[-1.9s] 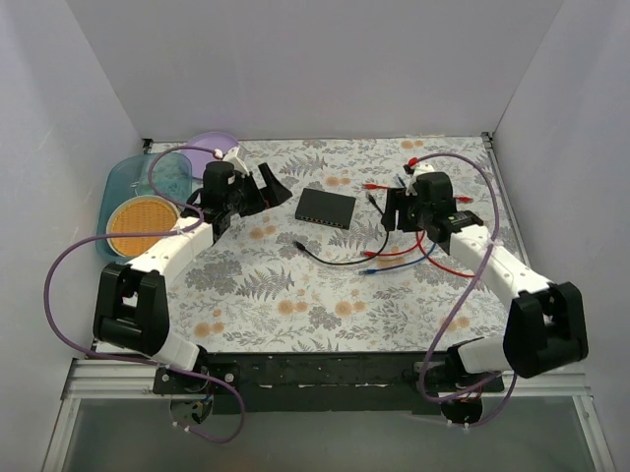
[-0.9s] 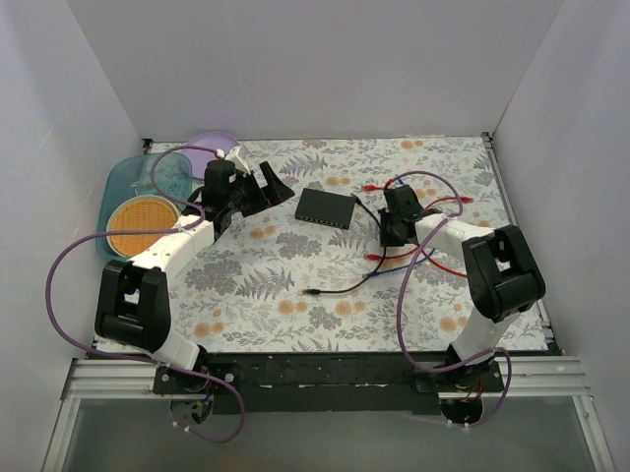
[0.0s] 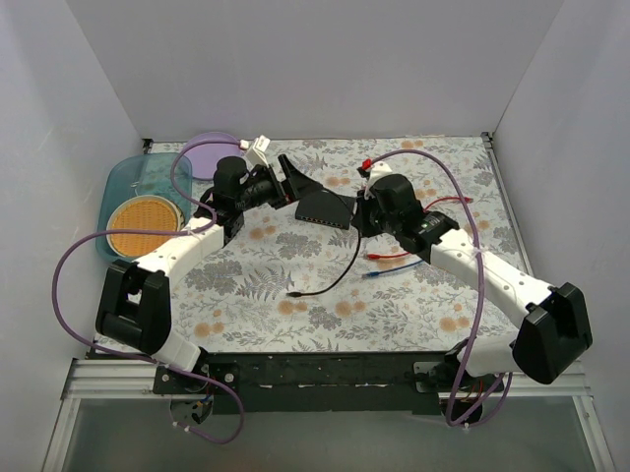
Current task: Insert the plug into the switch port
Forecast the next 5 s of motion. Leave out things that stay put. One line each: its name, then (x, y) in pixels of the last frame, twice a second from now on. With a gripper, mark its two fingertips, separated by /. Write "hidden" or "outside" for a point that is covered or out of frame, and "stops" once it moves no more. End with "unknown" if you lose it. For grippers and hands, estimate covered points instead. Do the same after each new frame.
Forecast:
robot's left gripper: (305, 194)/(322, 185) (308, 187)/(311, 186) (314, 189)/(316, 188) (328, 193)/(330, 193) (307, 176)/(325, 177) (305, 174)/(322, 175) (315, 176)/(317, 176) (324, 192)/(325, 193) (323, 199)/(324, 201) (323, 199)/(324, 201) (320, 191)/(325, 207)
robot's right gripper: (354, 221)/(354, 221) (347, 227)/(347, 227) (331, 229)/(355, 219) (331, 215)/(333, 214) (339, 212)/(339, 212) (343, 211)/(343, 211) (342, 212)/(342, 212) (328, 210)/(346, 194) (324, 214)/(330, 201) (322, 216)/(327, 206) (324, 211)/(324, 210)

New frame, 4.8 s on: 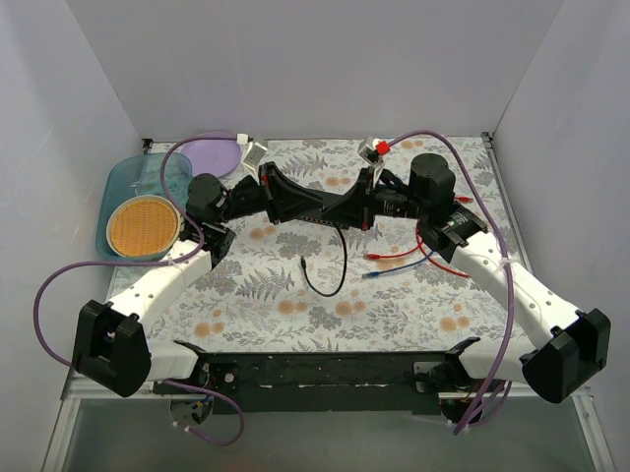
black network cable: (345, 262) (359, 262) (372, 262) (369, 263) (366, 277) (366, 295) (376, 305) (383, 307) (388, 302) (395, 304) (403, 298)
robot's left gripper: (322, 198)/(323, 201) (290, 173)/(311, 177) (300, 175)/(319, 184) (308, 178)/(322, 194) (311, 183)/(320, 205) (317, 194)/(319, 217) (331, 221)/(323, 245) (342, 232)/(338, 243) (346, 218)/(344, 234) (346, 224)/(345, 228) (344, 222)/(345, 225)
robot's right gripper: (323, 212)/(323, 211) (338, 211)/(339, 211) (354, 212)/(355, 212) (347, 216)/(347, 215) (329, 225)/(329, 225) (329, 246)/(329, 246) (336, 250)/(336, 250) (334, 243)/(334, 243) (341, 239)/(341, 239) (343, 238)/(343, 238) (358, 242)/(344, 239)

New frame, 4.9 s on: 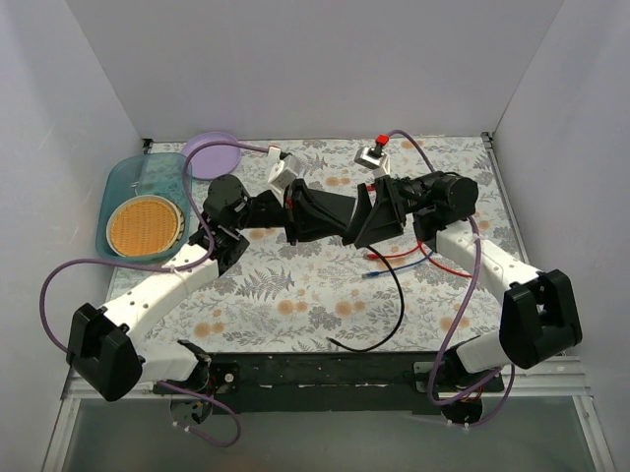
black network cable: (403, 305) (403, 287) (400, 282) (403, 265) (410, 241) (408, 252) (412, 250) (412, 244) (409, 247) (403, 256) (394, 268)
robot's left gripper: (345, 223)/(345, 226) (342, 219)/(342, 221) (341, 217)/(342, 220) (337, 198)/(338, 201) (335, 171)/(337, 171) (335, 179)/(337, 179) (340, 178)/(343, 178) (336, 176)/(338, 175) (333, 177)/(336, 177) (339, 179)/(341, 179) (318, 174)/(338, 175)
robot's right gripper: (355, 242)/(342, 241) (382, 221)/(370, 212) (400, 167)/(408, 131) (421, 156)/(456, 138) (362, 185)/(392, 164) (336, 203)/(353, 189) (341, 196)/(348, 191) (340, 196)/(340, 196) (339, 204)/(368, 179) (340, 196)/(341, 195) (335, 193)/(335, 193)

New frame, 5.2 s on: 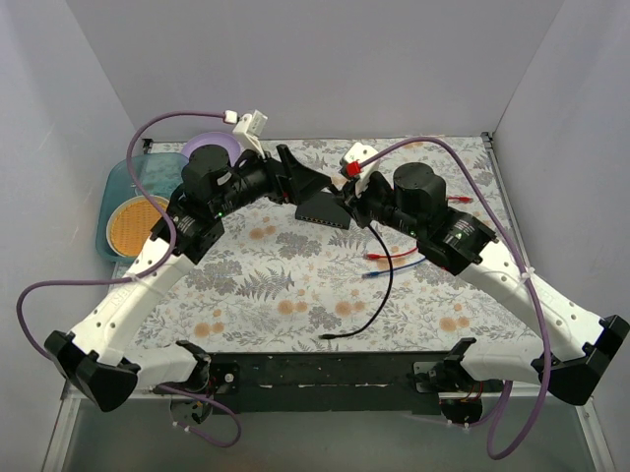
black network cable: (391, 272) (393, 279) (390, 274) (387, 268) (387, 267) (388, 269) (389, 275) (386, 288) (384, 290) (389, 297) (389, 322)
black network switch: (326, 207) (326, 207) (326, 207) (326, 207) (326, 207) (326, 207) (326, 207) (326, 207) (326, 211) (327, 223) (328, 232)
robot's left gripper: (307, 173)/(330, 177) (319, 173)/(332, 179) (333, 182)/(334, 183) (333, 185)/(335, 186) (334, 186)/(335, 187) (329, 184)/(339, 188) (293, 168)/(325, 172) (296, 179)/(323, 180) (314, 177)/(337, 178) (306, 209)/(329, 209) (305, 224)/(330, 225)
robot's right gripper: (333, 196)/(333, 196) (331, 203)/(331, 203) (333, 203)/(334, 202) (328, 210)/(343, 187) (332, 202)/(340, 192) (336, 197)/(336, 197) (355, 206)/(355, 206) (353, 218)/(353, 218) (354, 218)/(354, 218) (361, 225)/(361, 225) (353, 257)/(353, 257)

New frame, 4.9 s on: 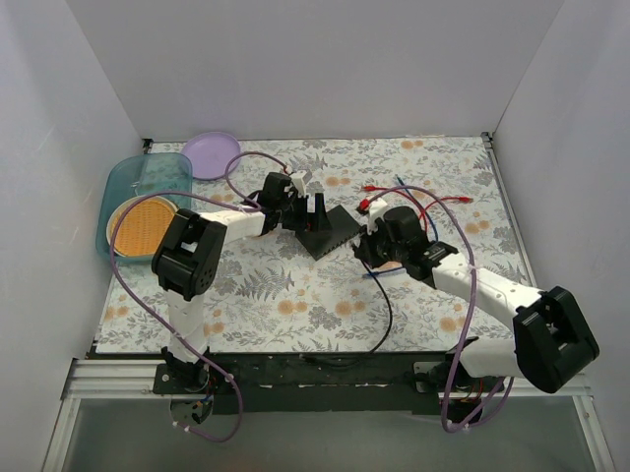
black network cable: (391, 321) (383, 326) (374, 321) (369, 320) stops
robot's right gripper: (357, 253)/(357, 253) (349, 275)/(349, 275) (336, 268)/(336, 268) (331, 265)/(331, 265) (332, 265)/(332, 265) stops

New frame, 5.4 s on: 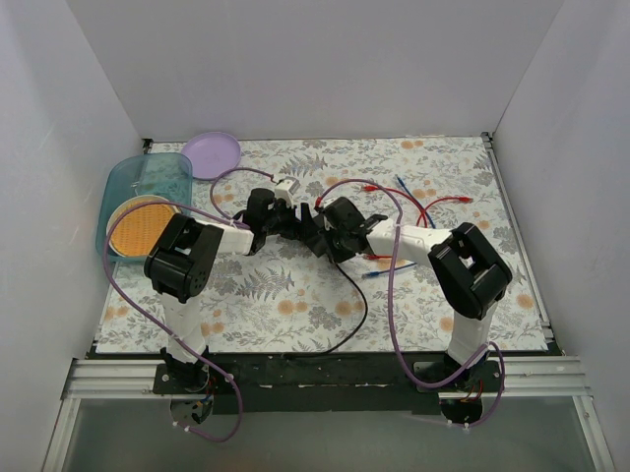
robot's left gripper: (305, 228)/(322, 232) (306, 227)/(323, 232) (308, 226)/(323, 232) (308, 226)/(324, 232) (311, 224)/(326, 230) (309, 224)/(327, 231) (303, 226)/(325, 232) (288, 230)/(313, 234) (309, 224)/(332, 232) (352, 245)/(373, 259) (364, 266)/(382, 281)
robot's right gripper: (333, 257)/(333, 257) (334, 256)/(334, 256) (335, 254)/(335, 254) (334, 253)/(334, 253) (336, 251)/(336, 251) (336, 250)/(336, 250) (327, 244)/(334, 241) (327, 238)/(348, 229) (354, 225)/(385, 215) (381, 232)/(413, 228) (395, 227)/(427, 226)

